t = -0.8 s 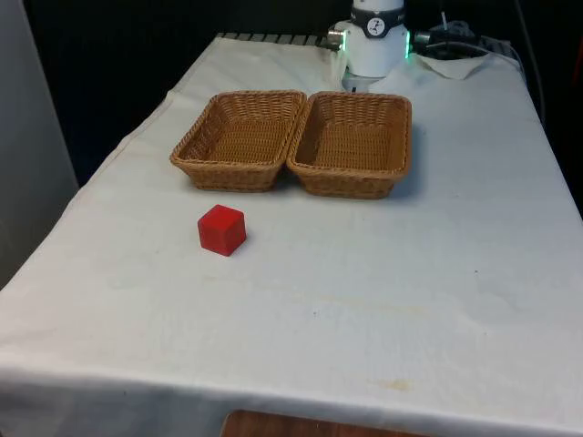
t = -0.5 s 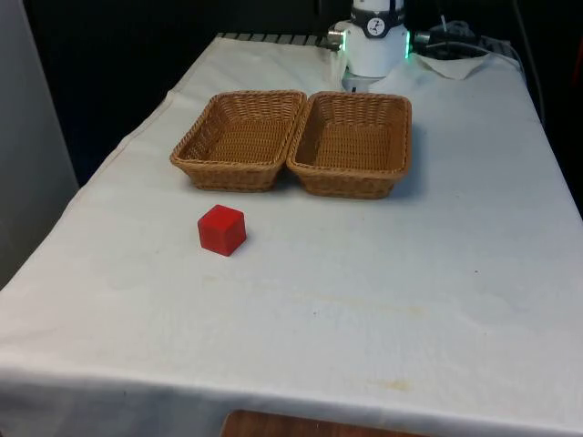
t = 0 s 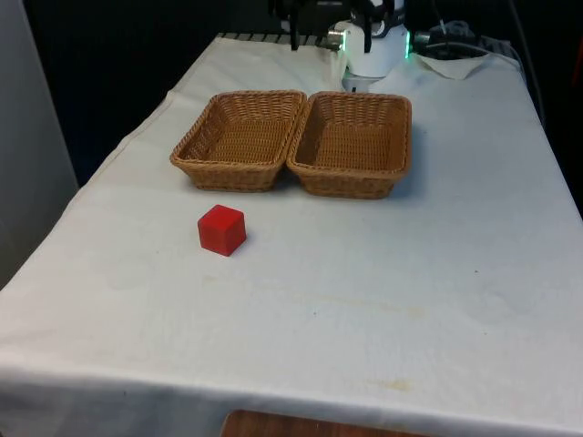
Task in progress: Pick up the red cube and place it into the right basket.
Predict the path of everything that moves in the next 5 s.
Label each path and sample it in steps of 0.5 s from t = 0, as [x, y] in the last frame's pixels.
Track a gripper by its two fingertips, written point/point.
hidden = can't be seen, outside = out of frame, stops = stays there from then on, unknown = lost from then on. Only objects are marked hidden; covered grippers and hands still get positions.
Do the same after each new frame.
black two-finger gripper: [294, 49]/[367, 52] [287, 82]/[358, 86] [279, 107]/[349, 113] [261, 130]/[330, 137] [230, 148]/[294, 157] [203, 167]/[265, 176] [200, 183]/[261, 193] [201, 198]/[260, 208] [206, 210]/[263, 221] [212, 220]/[261, 231] [219, 220]/[254, 232]

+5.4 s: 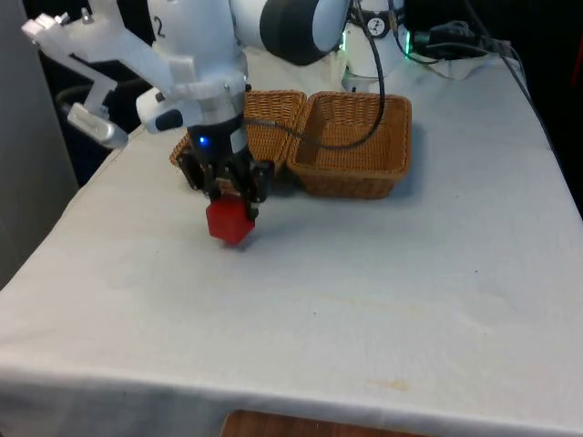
red cube: [230, 218] [231, 176] [231, 134] [231, 100] [234, 89] [241, 98] [250, 112] [256, 126] [262, 134] stops
black two-finger gripper: [217, 208]/[251, 219] [218, 164]/[253, 176] [217, 124]/[253, 135] [217, 91]/[253, 100] [220, 80]/[255, 89] [227, 89]/[260, 98] [237, 103]/[268, 112] [243, 117]/[273, 126] [238, 120]/[280, 127] [240, 115]/[289, 119] [257, 109]/[310, 111]

